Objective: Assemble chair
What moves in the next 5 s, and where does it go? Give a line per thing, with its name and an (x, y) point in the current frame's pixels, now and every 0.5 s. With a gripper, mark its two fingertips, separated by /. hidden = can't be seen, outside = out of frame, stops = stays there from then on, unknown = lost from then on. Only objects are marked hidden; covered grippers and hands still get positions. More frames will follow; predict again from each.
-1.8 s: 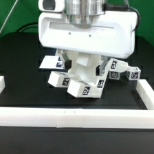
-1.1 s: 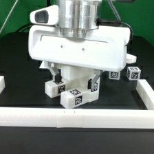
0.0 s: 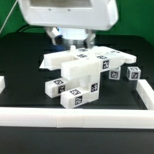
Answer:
white chair assembly: (87, 73) (87, 73) (87, 73) (87, 73) (87, 73) (87, 73) (87, 73) (90, 73) (93, 77) (93, 79) (95, 79)
gripper: (61, 44)/(86, 47) (66, 44)/(91, 47) (74, 36)/(100, 35) (70, 38)/(97, 35) (65, 40)/(91, 36) (58, 44)/(81, 40) (57, 51)/(80, 47) (70, 53)/(93, 50) (70, 58)/(95, 55) (66, 58)/(92, 54) (71, 57)/(96, 53)

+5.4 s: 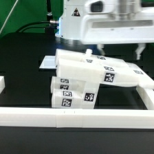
white chair assembly: (96, 78) (101, 79) (101, 79) (101, 79) (99, 79) (97, 79) (95, 79) stops
gripper: (106, 59)/(131, 59) (106, 59)/(131, 57) (99, 46)/(125, 44) (90, 46)/(116, 44) (79, 47)/(106, 44) (70, 51)/(97, 48) (73, 43)/(99, 40) (100, 48)/(124, 47) (110, 48)/(133, 48) (128, 55)/(151, 55) (130, 61)/(153, 59)

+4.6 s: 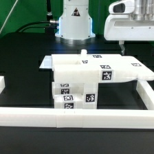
white cube nut with tags: hidden hidden hidden hidden hidden hidden hidden hidden hidden (131, 46) (121, 45)
gripper: (128, 55)/(151, 55) (130, 61)/(153, 59) (129, 65)/(152, 64) (129, 70)/(152, 69) (130, 71)/(152, 71) (128, 75)/(150, 75) (128, 75)/(144, 75) (131, 72)/(140, 71) (136, 48)/(146, 47) (125, 49)/(137, 48) (120, 49)/(131, 48)

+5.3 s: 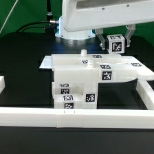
white cube nut with tags: (116, 44) (113, 45) (96, 46) (94, 51) (93, 53) (91, 52) (91, 49) (91, 54) (91, 56) (90, 56) (90, 57)
gripper: (109, 47)/(122, 46) (108, 49)/(121, 47) (85, 50)/(97, 48) (85, 55)/(97, 52) (86, 58)/(97, 56) (84, 58)/(95, 56) (84, 53)/(95, 51) (84, 59)/(96, 57) (83, 61)/(95, 59) stops

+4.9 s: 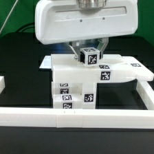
gripper: (83, 61)/(95, 59) (83, 60)/(96, 60) (83, 60)/(96, 60) (85, 59)/(97, 61) (88, 59)/(98, 61) (78, 58)/(106, 62) (75, 61)/(107, 61) (73, 63)/(103, 60) (81, 63)/(94, 61) (82, 62)/(95, 61) (82, 61)/(95, 62)

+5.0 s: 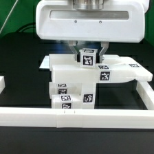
gripper: (82, 61)/(95, 62) (85, 61)/(96, 63) (85, 61)/(93, 64) (87, 60)/(95, 65) (81, 60)/(101, 66) (75, 61)/(106, 63) (72, 63)/(105, 62) (74, 64)/(104, 62) (82, 64)/(96, 63) (82, 63)/(96, 64) (82, 62)/(94, 64)

